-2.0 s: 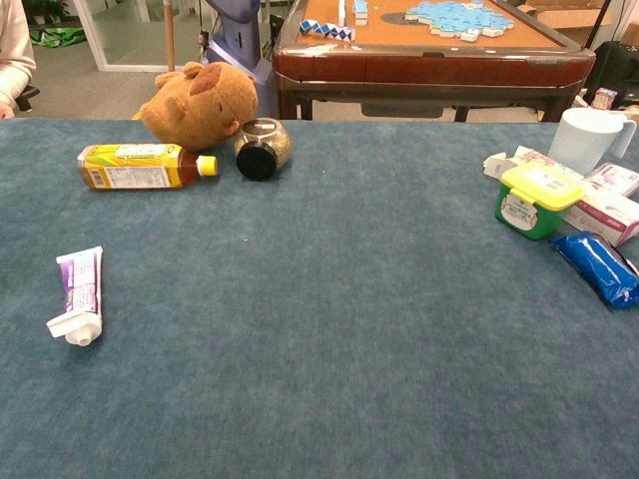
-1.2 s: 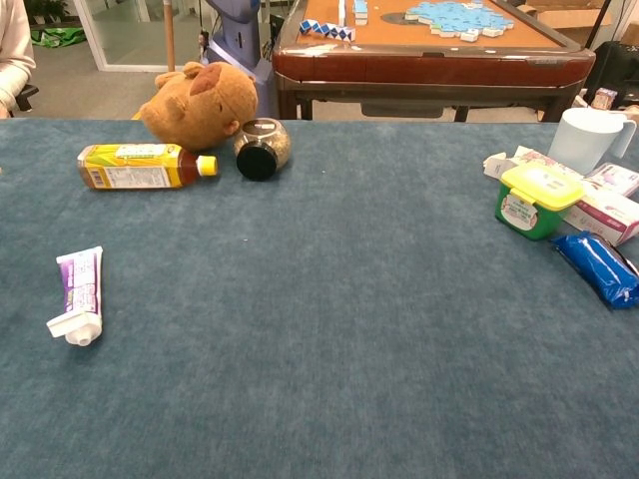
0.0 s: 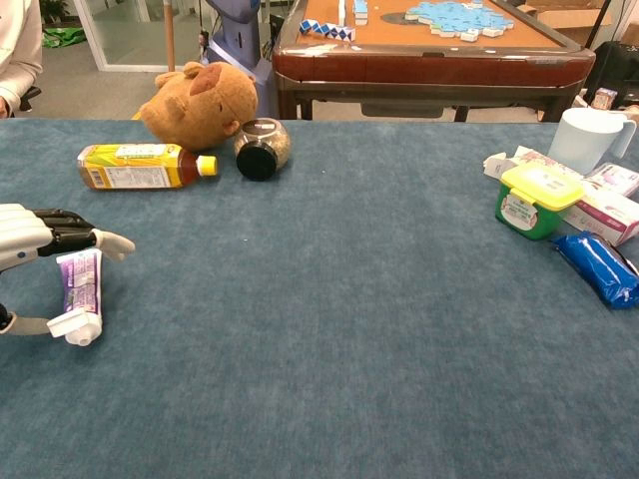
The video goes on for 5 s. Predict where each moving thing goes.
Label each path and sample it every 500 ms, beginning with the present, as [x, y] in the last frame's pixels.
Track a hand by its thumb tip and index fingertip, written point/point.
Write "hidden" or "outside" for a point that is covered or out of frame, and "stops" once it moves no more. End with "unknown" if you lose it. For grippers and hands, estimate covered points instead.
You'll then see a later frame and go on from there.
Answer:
purple toothpaste tube: [81, 296] [94, 278] [99, 265] [100, 262] [100, 262] [92, 274] stops
left robot hand: [56, 325]/[134, 249] [87, 300]/[152, 225] [66, 278]/[117, 220] [56, 281]/[105, 232] [55, 289]/[106, 241] [41, 297]/[89, 253] [48, 295]/[94, 249] [70, 295]/[112, 251] [77, 291]/[114, 253] [79, 288]/[109, 255] [81, 290]/[104, 260]

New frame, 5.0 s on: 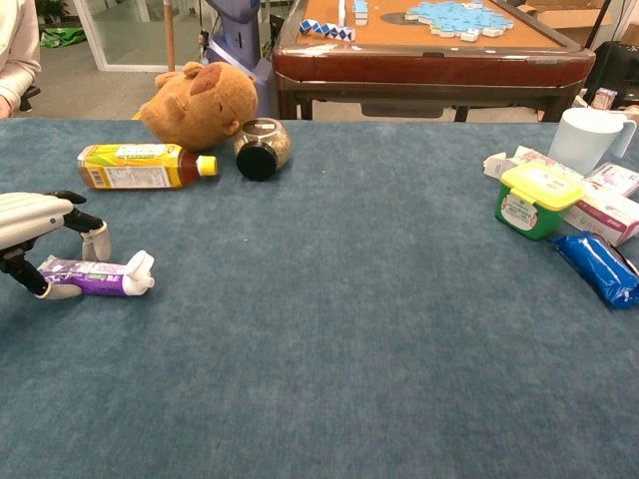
purple toothpaste tube: [95, 276] [94, 265] [129, 219] [188, 189] [247, 177] [259, 178] [249, 177] [244, 169] [243, 159] [240, 146] [246, 134]
left robot hand: [81, 290]/[104, 260] [88, 276]/[99, 255] [122, 232]/[130, 206] [178, 201]/[187, 173] [236, 190]/[246, 160] [248, 188]/[256, 159] [240, 185]/[247, 156] [233, 180]/[239, 151] [229, 171]/[234, 142] [224, 160]/[226, 130] [230, 149]/[229, 118]
right robot hand: outside outside outside [561, 111]/[599, 0] [421, 140]/[378, 47] [372, 188]/[336, 99] [372, 202]/[338, 120] [370, 206]/[342, 131] [362, 197]/[338, 124] [360, 123]/[335, 62] [363, 28]/[335, 0]

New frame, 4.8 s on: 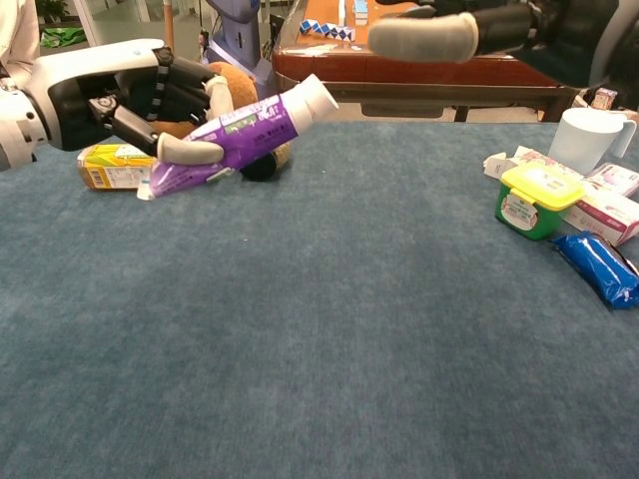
purple toothpaste tube: [240, 138] [256, 129] [269, 119] [269, 117] [266, 121] [268, 125] [269, 125] [263, 124] [256, 126] [252, 123] [242, 127]
left robot hand: [223, 153]/[222, 122] [241, 145]/[239, 113] [254, 135]/[251, 104] [254, 135]/[249, 104] [253, 141]/[247, 108] [255, 144]/[249, 111] [259, 143]/[252, 110] [259, 141]/[247, 107] [258, 139]/[239, 107] [257, 136]/[234, 107] [246, 139]/[224, 110]
right robot hand: [369, 38]/[344, 0] [354, 14]/[320, 0] [330, 0]/[290, 0] [307, 0]/[267, 0] [302, 0]/[262, 0] [300, 0]/[260, 0] [290, 0]/[250, 0] [281, 0]/[241, 0] [273, 0]/[233, 0] [263, 0]/[223, 0] [284, 0]/[244, 0]

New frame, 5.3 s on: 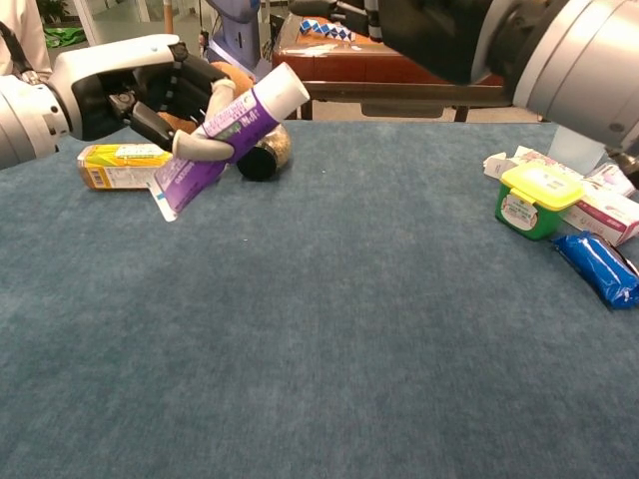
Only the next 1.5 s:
purple toothpaste tube: [229, 139] [205, 204] [186, 265] [189, 270]
left robot hand: [234, 151]/[214, 122] [208, 212]/[195, 187] [177, 255]/[195, 231] [142, 226]/[190, 180]
right robot hand: [319, 0]/[280, 0] [446, 0]/[405, 0] [486, 2]/[444, 0] [531, 10]/[504, 0]

